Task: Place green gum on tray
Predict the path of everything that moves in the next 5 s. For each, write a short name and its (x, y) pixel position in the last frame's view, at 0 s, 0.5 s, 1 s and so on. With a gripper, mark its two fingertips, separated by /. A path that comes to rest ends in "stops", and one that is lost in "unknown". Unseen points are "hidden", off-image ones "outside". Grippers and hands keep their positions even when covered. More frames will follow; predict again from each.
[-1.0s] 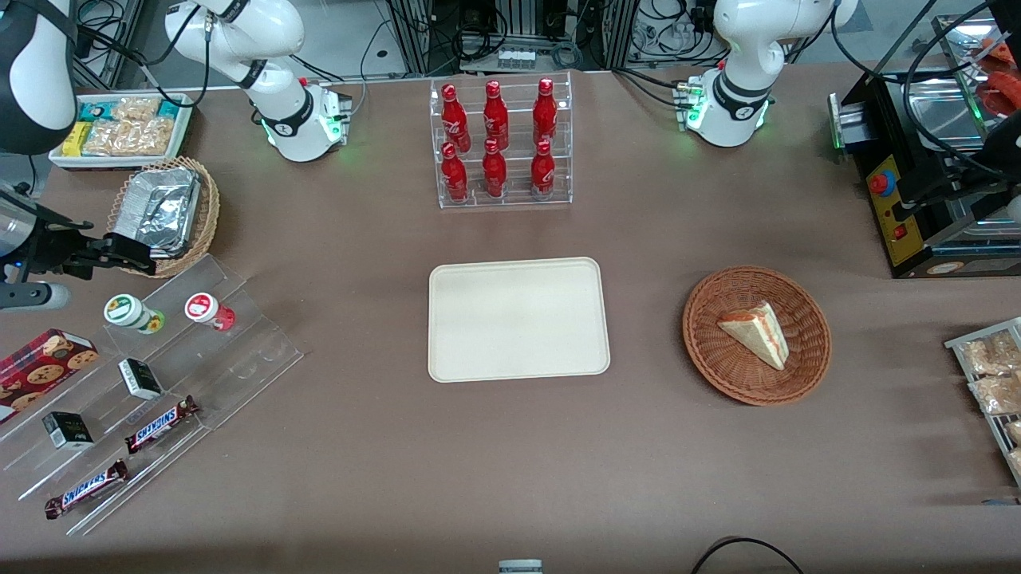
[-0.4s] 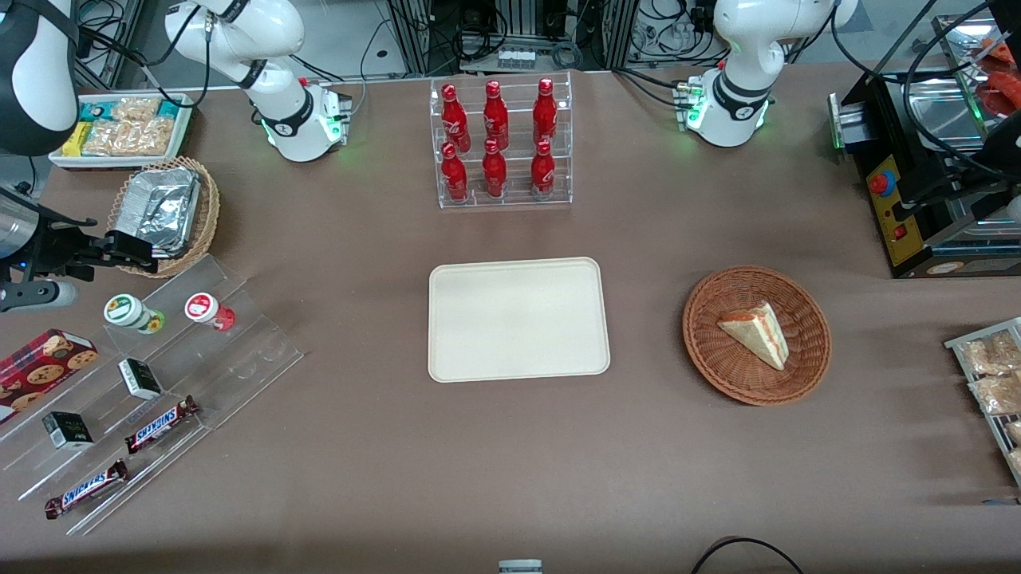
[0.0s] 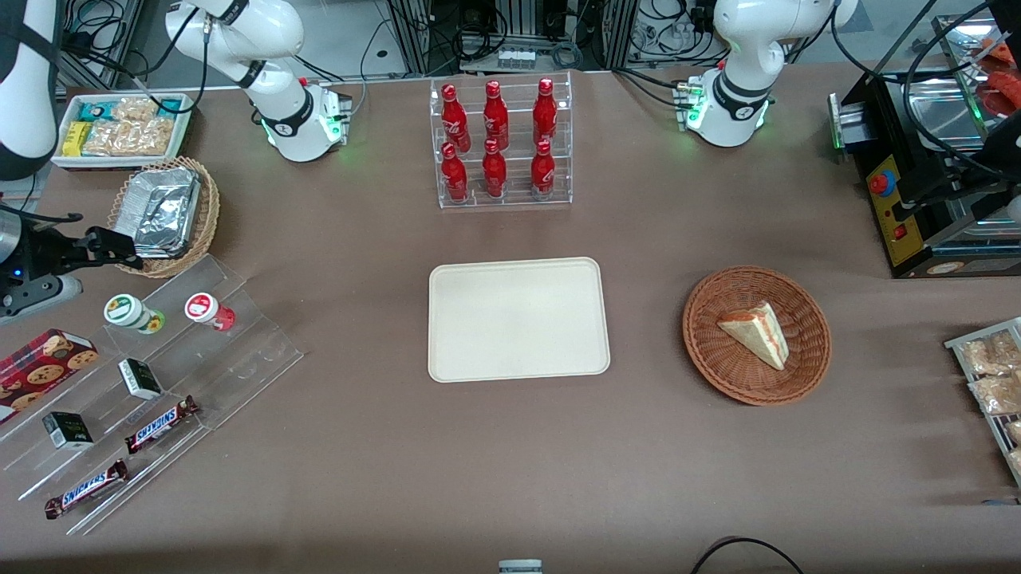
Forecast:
green gum bottle with white lid: (134, 314) (134, 314) (134, 314) (134, 314) (134, 314) (134, 314) (134, 314) (133, 314) (164, 317) (252, 313) (340, 300)
gripper: (84, 287)/(139, 265) (75, 301)/(128, 272) (74, 316)/(123, 285) (84, 325)/(130, 293) (94, 327)/(138, 296) (100, 326)/(143, 297) (114, 322)/(139, 304) (114, 320)/(140, 302) (134, 320)/(161, 303) (234, 310)/(263, 298) (335, 294)/(364, 288)

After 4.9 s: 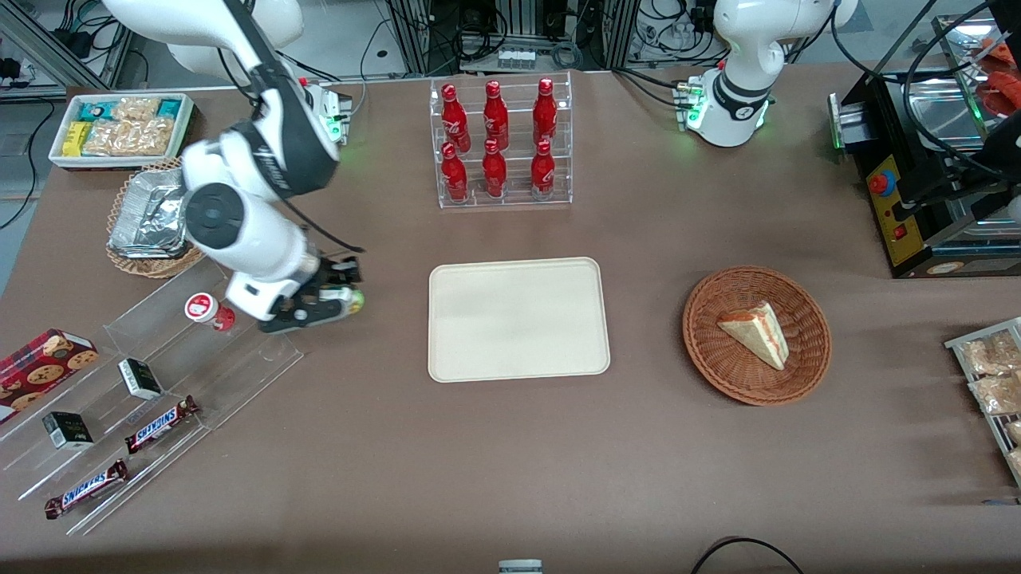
green gum bottle with white lid: (340, 300) hidden hidden hidden hidden hidden hidden (506, 319) stops
gripper: (321, 293)/(350, 286) (422, 306)/(450, 305) (474, 314)/(501, 314) (494, 310)/(519, 311) (493, 313)/(521, 314) (485, 315)/(526, 316) (484, 316)/(526, 317) (465, 304)/(511, 302) (415, 313)/(465, 308) (343, 324)/(396, 318) (223, 319)/(276, 322)

